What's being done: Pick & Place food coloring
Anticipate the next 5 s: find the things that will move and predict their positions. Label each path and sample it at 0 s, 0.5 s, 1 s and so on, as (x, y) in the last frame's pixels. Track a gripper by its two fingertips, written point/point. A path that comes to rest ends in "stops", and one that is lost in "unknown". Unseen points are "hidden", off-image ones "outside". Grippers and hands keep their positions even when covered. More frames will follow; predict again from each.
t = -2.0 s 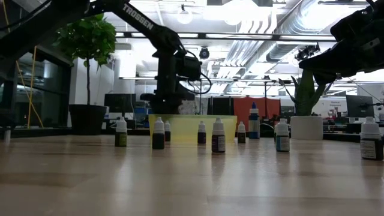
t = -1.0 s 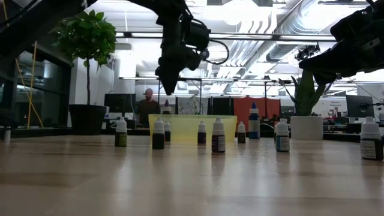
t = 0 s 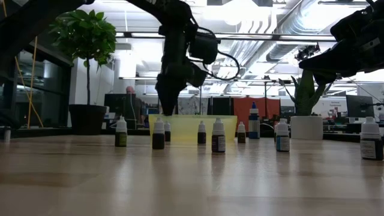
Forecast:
small dark food coloring bottle: (167, 131) (167, 131) (167, 131) (167, 125) (174, 106) (174, 99) (171, 110) (172, 122) (174, 127) (176, 127) (173, 130)
robot's left gripper: (166, 117)/(168, 117) (165, 129)/(168, 129) (167, 129)/(169, 129) (166, 129)/(167, 129) (176, 99)/(177, 98) (173, 96)/(175, 96) (171, 109)/(173, 109) (172, 118)/(174, 118) (174, 123)/(175, 123) (176, 124)/(178, 125) (170, 127)/(175, 128)

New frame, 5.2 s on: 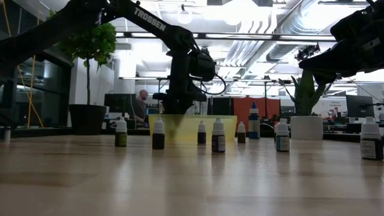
yellow-label food coloring bottle: (121, 132) (121, 132) (121, 132) (121, 132) (121, 132) (121, 132) (121, 132) (121, 132) (122, 132) (127, 126) (165, 83)
robot's left gripper: (172, 126)/(176, 127) (178, 111)/(182, 111) (178, 90)/(179, 88) (147, 76)/(145, 74) (125, 103)/(120, 101) (127, 108)/(112, 104) (128, 125)/(111, 122) (132, 131)/(116, 129) (128, 135)/(119, 134) (130, 129)/(127, 129) (166, 86)/(165, 85)

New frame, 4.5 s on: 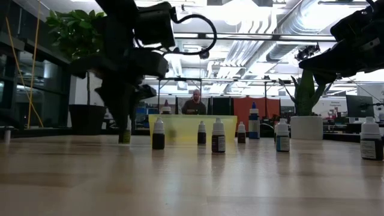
yellow-label food coloring bottle: (125, 129) (162, 86) (179, 74) (187, 99) (196, 116) (197, 123) (200, 127) (202, 129) stops
robot's left gripper: (128, 131)/(125, 131) (163, 90)/(162, 89) (180, 75)/(181, 74) (185, 101)/(187, 100) (199, 113)/(201, 112) (197, 122)/(200, 122) (199, 125)/(201, 125) (199, 127)/(201, 127) (200, 129)/(202, 129) stops

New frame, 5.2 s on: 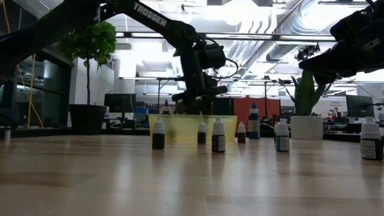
dark green food coloring bottle: (158, 134) (158, 134) (158, 134) (158, 134) (158, 134) (158, 134) (158, 134) (158, 134) (160, 130) (168, 113) (176, 89)
robot's left gripper: (199, 123)/(206, 123) (206, 103)/(212, 103) (208, 78)/(208, 76) (188, 71)/(185, 67) (160, 90)/(154, 86) (158, 110)/(152, 106) (164, 117)/(154, 112) (166, 132)/(157, 129) (165, 131)/(160, 130) (158, 128)/(157, 127) (181, 78)/(181, 78)

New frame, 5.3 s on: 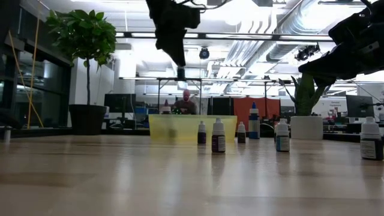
dark green food coloring bottle: (181, 69) (185, 95) (186, 112) (187, 126) (188, 129) stops
robot's left gripper: (183, 67)/(183, 67) (186, 93)/(187, 93) (190, 116)/(191, 115) (187, 123)/(188, 123) (187, 127)/(189, 127) (186, 127)/(191, 127) (189, 121)/(193, 121) (195, 100)/(198, 100) (211, 92)/(212, 89) (205, 114)/(199, 112) (206, 124)/(202, 124)

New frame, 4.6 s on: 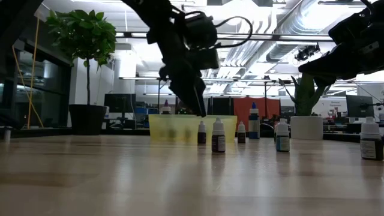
purple-label food coloring bottle: (202, 133) (202, 133) (202, 133) (202, 133) (201, 118) (199, 100) (191, 102) (186, 115) (182, 124) (180, 129) (180, 130)
robot's left gripper: (204, 117)/(199, 117) (205, 126)/(200, 127) (205, 133)/(202, 134) (204, 132)/(203, 133) (207, 115)/(207, 115) (201, 98)/(203, 98) (190, 101)/(192, 101) (185, 114)/(187, 114) (179, 122)/(182, 122) (178, 127)/(181, 127) (179, 127)/(182, 127)

